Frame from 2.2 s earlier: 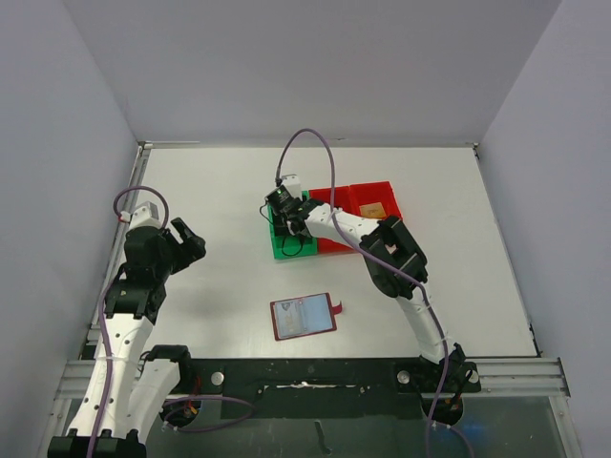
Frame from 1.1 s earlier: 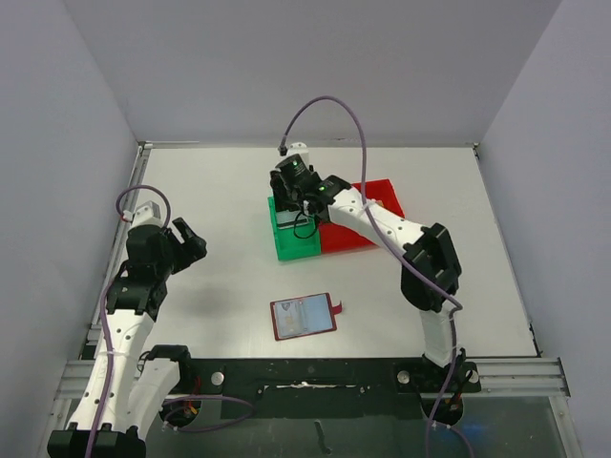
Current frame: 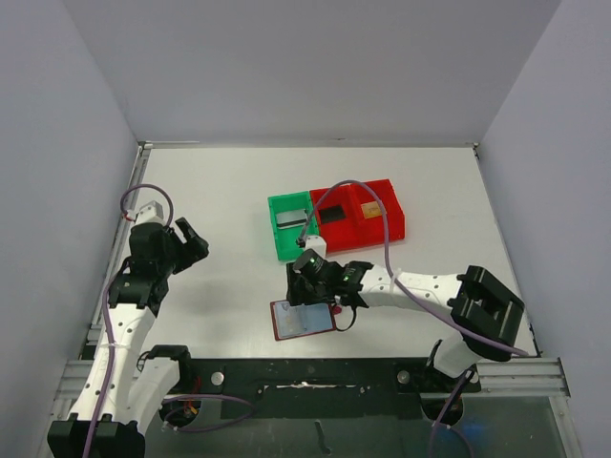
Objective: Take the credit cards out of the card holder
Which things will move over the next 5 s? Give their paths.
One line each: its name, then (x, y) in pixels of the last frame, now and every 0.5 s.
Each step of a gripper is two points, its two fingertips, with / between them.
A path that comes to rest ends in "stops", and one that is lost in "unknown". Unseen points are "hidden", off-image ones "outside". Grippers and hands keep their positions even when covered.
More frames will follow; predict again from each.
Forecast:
silver credit card: (290, 318) (290, 318) (290, 318) (290, 318) (292, 318) (294, 318) (296, 317) (300, 316) (304, 315) stops
robot's left gripper: (183, 254)/(205, 243) (186, 254)/(208, 244) (246, 273)/(263, 270) (279, 308)/(286, 307) (280, 312)/(283, 312) (283, 310)/(284, 310) (283, 310)/(284, 310) (282, 309)/(287, 309) (286, 303)/(298, 302) (295, 314)/(297, 314) (296, 313)/(297, 313)
robot's right gripper: (288, 297)/(302, 295) (292, 312)/(300, 311) (300, 309)/(300, 309) (297, 309)/(300, 309) (299, 309)/(301, 310) (300, 310)/(303, 311) (302, 309)/(302, 309) (311, 308)/(311, 308) (308, 305)/(313, 307) (310, 306)/(315, 309) (310, 312)/(312, 313)

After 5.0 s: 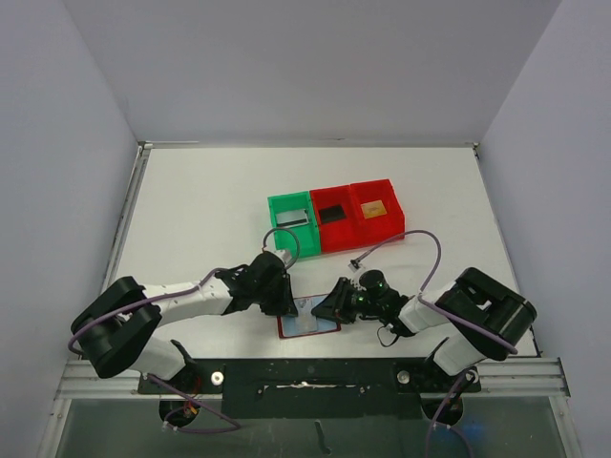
silver credit card: (305, 315) (307, 313) (307, 313) (307, 313) (308, 310) (321, 301) (325, 281) hidden hidden hidden hidden
robot's left gripper: (296, 313)/(297, 313) (296, 313)/(297, 313) (296, 314)/(297, 314) (297, 314)/(298, 314) (296, 313)/(298, 313) (290, 303)/(299, 303) (252, 270)/(268, 266) (193, 246)/(216, 237) (176, 246)/(202, 237) stops
robot's right gripper: (312, 312)/(313, 314) (309, 310)/(309, 310) (311, 310)/(313, 311) (308, 309)/(310, 311) (311, 306)/(311, 306) (323, 299)/(323, 299) (329, 282)/(329, 282) (321, 256)/(321, 256) (305, 229)/(305, 229) (295, 222)/(295, 222) (291, 214)/(291, 214)

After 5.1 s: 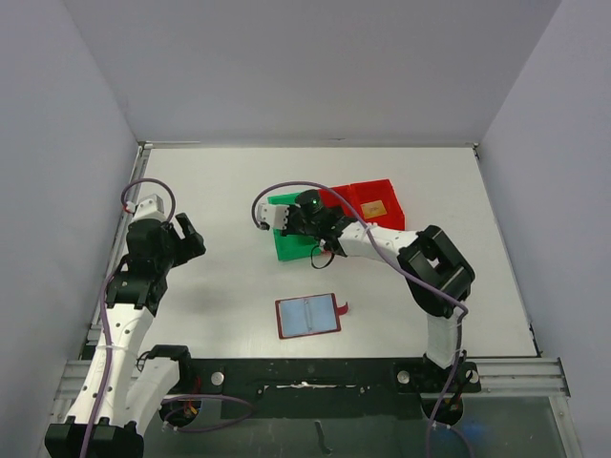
robot's right gripper: (290, 212)/(290, 212) (288, 211)/(288, 211) (287, 212)/(287, 211) (287, 221)/(288, 211) (287, 222)/(289, 208) (284, 209)/(289, 190) (288, 209)/(310, 192) (318, 246)/(349, 245) (281, 300)/(308, 297) (282, 306)/(306, 303) (279, 308)/(300, 305)

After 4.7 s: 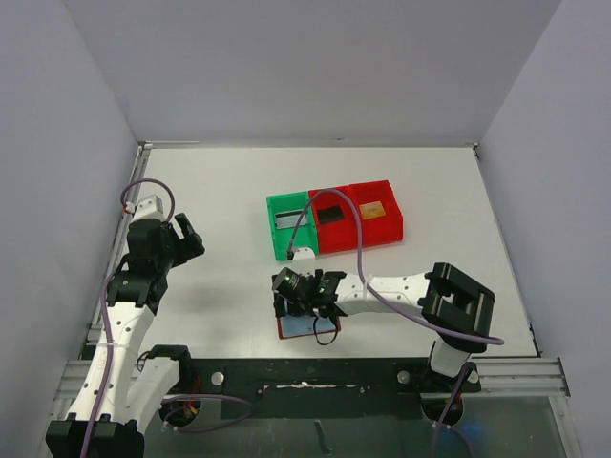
robot's left gripper: (173, 248)/(198, 238) (173, 248)/(198, 238) (173, 248)/(198, 238) (176, 249)/(201, 239) (204, 260)/(225, 250) (212, 268)/(230, 256) (217, 270)/(234, 257) (219, 274)/(236, 261) (229, 285)/(246, 272) (271, 309)/(286, 303) (284, 316)/(289, 315)
robot's right gripper: (279, 307)/(303, 304) (282, 308)/(299, 306) (291, 306)/(299, 305) (279, 307)/(299, 304) (275, 302)/(302, 298) (279, 319)/(300, 314) (289, 316)/(299, 314) (288, 314)/(299, 313) (276, 304)/(299, 299) (305, 306)/(327, 302) (316, 312)/(323, 311)

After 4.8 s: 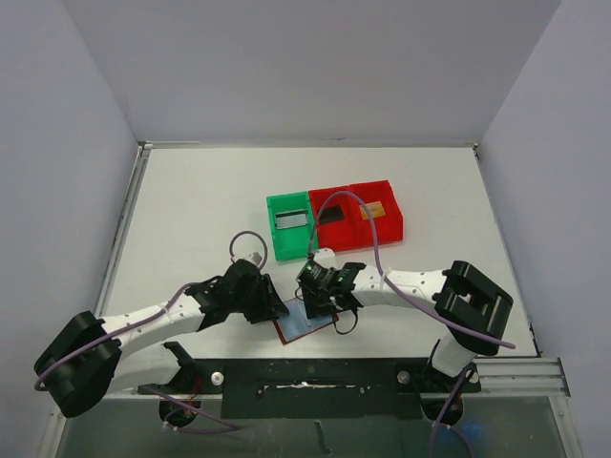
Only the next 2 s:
robot's left gripper: (280, 315)/(288, 312) (287, 315)/(291, 314) (275, 309)/(282, 307) (241, 262)/(264, 254) (162, 237)/(192, 220)
robot's right gripper: (312, 313)/(329, 310) (316, 314)/(317, 314) (314, 300)/(330, 300) (354, 241)/(387, 246) (421, 215)/(455, 227)

